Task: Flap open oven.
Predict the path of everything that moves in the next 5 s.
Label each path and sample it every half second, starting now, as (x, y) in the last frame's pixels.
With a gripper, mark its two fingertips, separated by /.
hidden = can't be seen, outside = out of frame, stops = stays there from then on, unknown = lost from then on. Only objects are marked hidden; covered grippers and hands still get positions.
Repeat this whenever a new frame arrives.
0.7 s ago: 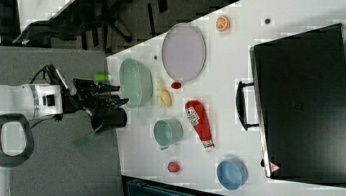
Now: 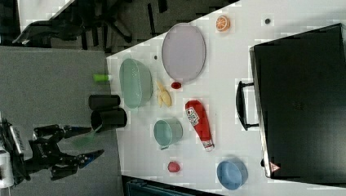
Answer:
oven door with black handle: (256, 103) (256, 103) (256, 103) (256, 103) (256, 103) (256, 103) (256, 103) (256, 103) (254, 103) (251, 103) (247, 103)
black two-finger gripper: (91, 129)/(104, 151) (119, 137)/(124, 146) (147, 129)/(150, 134) (182, 115)/(186, 118) (213, 110)/(217, 112) (239, 107)/(244, 108) (247, 108)/(252, 108) (250, 108)/(255, 109) (248, 109)/(252, 109) (243, 110)/(246, 110) (238, 112)/(241, 112)

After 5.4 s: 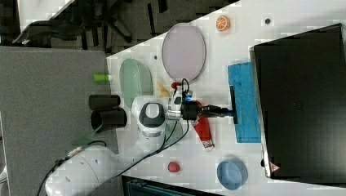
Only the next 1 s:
black two-finger gripper: (233, 113)/(236, 113) (205, 102)/(208, 103) (177, 90)/(179, 94)

